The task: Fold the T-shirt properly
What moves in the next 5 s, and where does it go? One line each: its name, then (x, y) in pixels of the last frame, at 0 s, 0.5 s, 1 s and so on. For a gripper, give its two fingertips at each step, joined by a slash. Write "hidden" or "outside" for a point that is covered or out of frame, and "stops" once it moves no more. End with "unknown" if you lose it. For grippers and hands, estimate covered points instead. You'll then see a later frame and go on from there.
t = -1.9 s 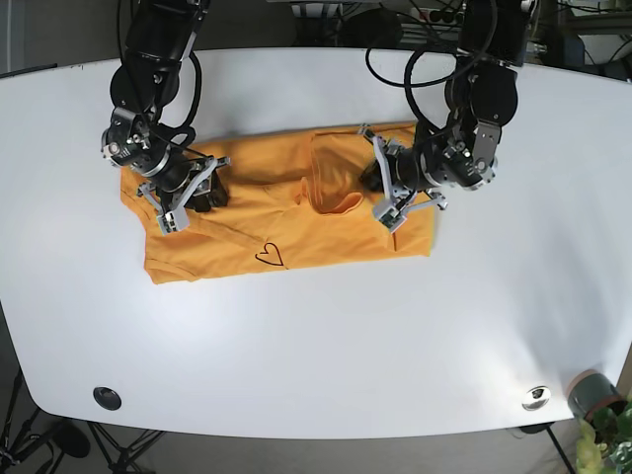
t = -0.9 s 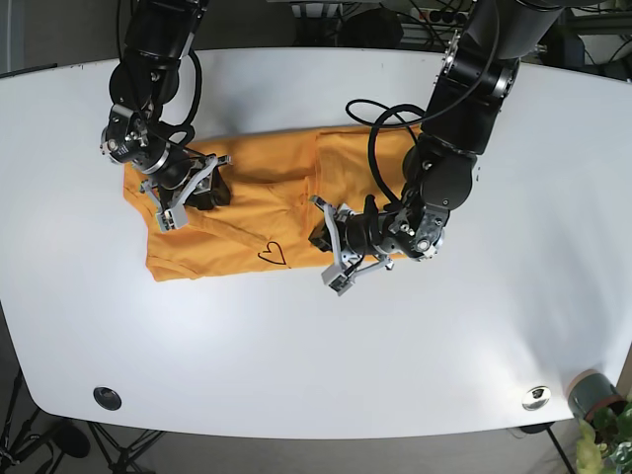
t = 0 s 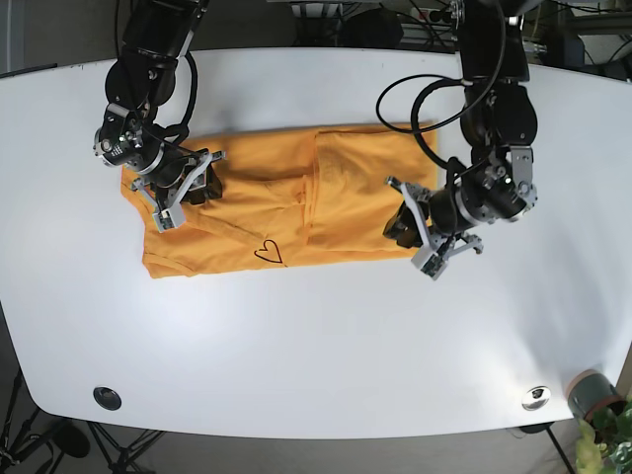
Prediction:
orange T-shirt: (282, 200) (279, 200) (278, 202) (285, 203) (290, 203) (287, 203) (273, 207) (265, 214) (287, 217) (310, 217) (310, 217)
robot's left gripper: (399, 244)/(388, 237) (420, 196)/(411, 191) (423, 195)/(416, 191) (438, 207)/(430, 203) (436, 209)/(429, 205) (429, 208)/(421, 204) (398, 209)/(391, 206) (394, 210)/(387, 207) (383, 210)/(375, 207) stops
robot's right gripper: (215, 197)/(200, 200) (205, 224)/(166, 229) (140, 240)/(108, 233) (147, 223)/(121, 211) (202, 215)/(171, 209) (195, 218)/(177, 215) (175, 216)/(171, 216) (161, 250)/(155, 252) (247, 253)/(242, 255) (322, 241)/(317, 244) (341, 235)/(327, 243)

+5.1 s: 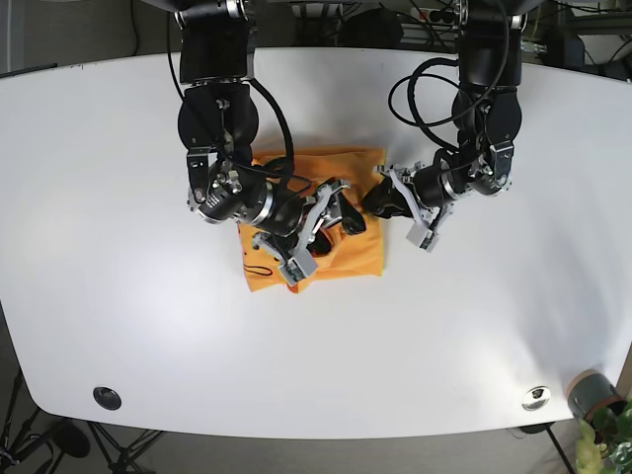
robot's left gripper: (381, 210)/(373, 206) (381, 211)/(373, 207) (398, 229)/(390, 224) (469, 232)/(461, 227) (488, 217)/(479, 212) (489, 209)/(480, 205) stops
robot's right gripper: (356, 231)/(329, 246) (375, 222)/(332, 251) (340, 211)/(298, 235) (362, 166)/(324, 198) (383, 140)/(355, 184) (368, 155)/(354, 177) (364, 161)/(360, 167) (367, 166)/(366, 167) (390, 179)/(389, 180) (382, 161)/(381, 162) (391, 156)/(380, 169)

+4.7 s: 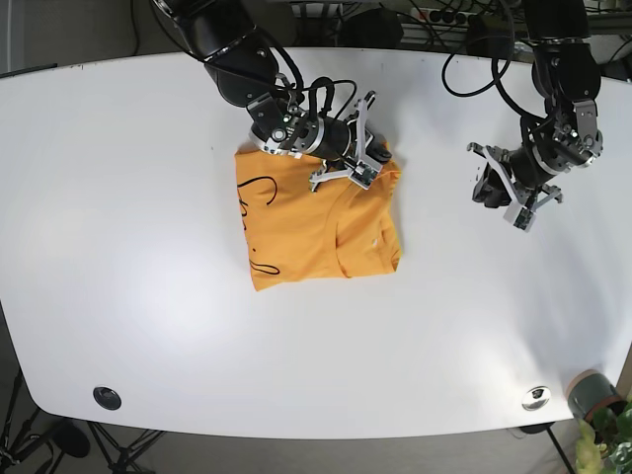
orange T-shirt: (319, 212) (319, 212) (319, 212) (319, 212) (319, 212) (320, 215) (322, 223) (328, 226) (337, 226) (346, 228) (353, 230)
robot's left gripper: (487, 206)/(478, 202) (473, 223)/(464, 218) (394, 236)/(385, 228) (350, 221)/(341, 215) (357, 197)/(348, 193) (359, 200)/(351, 195) (377, 227)/(368, 222) (377, 255)/(369, 250) (372, 278)/(364, 273) (374, 301)/(366, 296) (392, 326)/(362, 311)
robot's right gripper: (383, 161)/(382, 162) (397, 167)/(369, 201) (324, 267)/(284, 292) (286, 296)/(279, 299) (254, 273)/(247, 276) (252, 270)/(245, 272) (247, 256)/(241, 258) (252, 221)/(246, 223) (277, 186)/(271, 189) (305, 179)/(298, 183) (299, 194)/(292, 198)

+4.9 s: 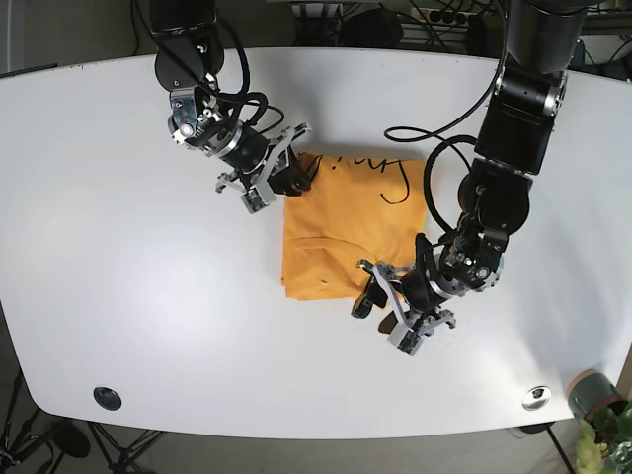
orange T-shirt: (353, 229) (354, 234) (356, 240) (374, 243) (450, 241) (532, 221) (603, 185) (617, 176) stops
robot's left gripper: (383, 326)/(361, 312) (388, 304)/(352, 295) (369, 241)/(335, 229) (395, 235)/(362, 224) (479, 231)/(449, 223) (561, 207)/(534, 200) outside/(607, 172) outside/(620, 201) (624, 261)/(594, 254) (527, 251)/(491, 245) (475, 174)/(438, 167)
robot's right gripper: (303, 190)/(297, 193) (274, 217)/(266, 220) (268, 221)/(261, 225) (268, 221)/(261, 224) (261, 222)/(253, 226) (262, 223)/(255, 226) (264, 213)/(256, 216) (263, 211)/(256, 215) (242, 225)/(234, 229) (198, 225)/(191, 228) (186, 172)/(179, 174)

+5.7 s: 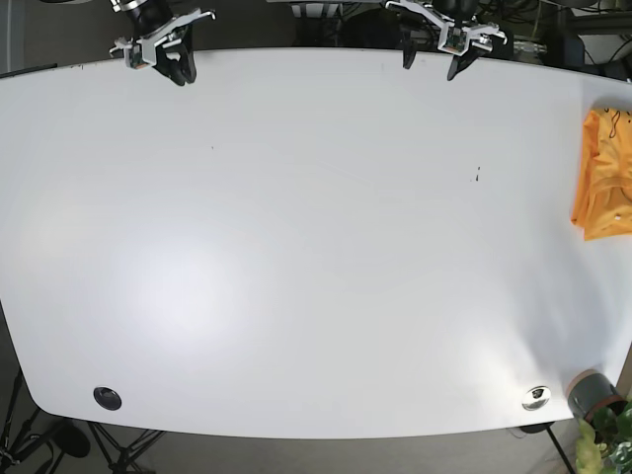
grey T-shirt: hidden hidden (283, 355) (378, 291) (505, 204) stops
robot's left gripper: (449, 63)/(411, 53) outside outside outside (463, 16)/(427, 6) (484, 59)/(444, 49) (512, 108)/(472, 104) (532, 136)/(494, 139) (549, 150)/(513, 156) (566, 145)/(530, 151) (566, 144)/(530, 151)
robot's right gripper: (191, 75)/(184, 77) (193, 10)/(187, 12) outside outside (176, 1)/(169, 3) (152, 51)/(144, 52) (156, 124)/(149, 126) (167, 178)/(159, 181) (232, 210)/(215, 221) (324, 215)/(303, 239) (399, 208)/(381, 241)

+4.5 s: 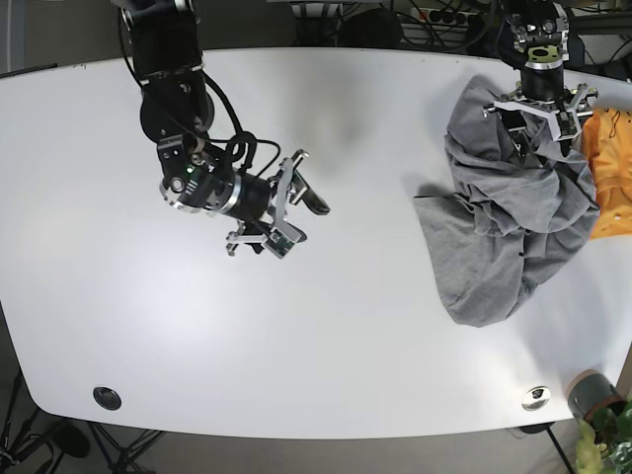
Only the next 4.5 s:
grey T-shirt: (505, 204) (505, 204) (505, 204) (505, 204) (505, 204) (505, 204) (506, 204) (508, 203) (457, 217) (406, 230)
robot's left gripper: (566, 145)/(530, 151) (566, 144)/(530, 151) (566, 139)/(530, 145) (566, 137)/(530, 144) (574, 134)/(538, 141) (573, 134)/(537, 141) (578, 131)/(543, 138) (577, 132)/(542, 139) (562, 153)/(527, 160) (539, 171)/(503, 174)
robot's right gripper: (324, 215)/(303, 239) (399, 208)/(381, 241) (417, 196)/(402, 228) (417, 206)/(399, 235) (418, 197)/(402, 227) (419, 206)/(400, 235) (413, 213)/(412, 214) (425, 232)/(424, 233) (326, 288)/(325, 288) (217, 308)/(216, 308)

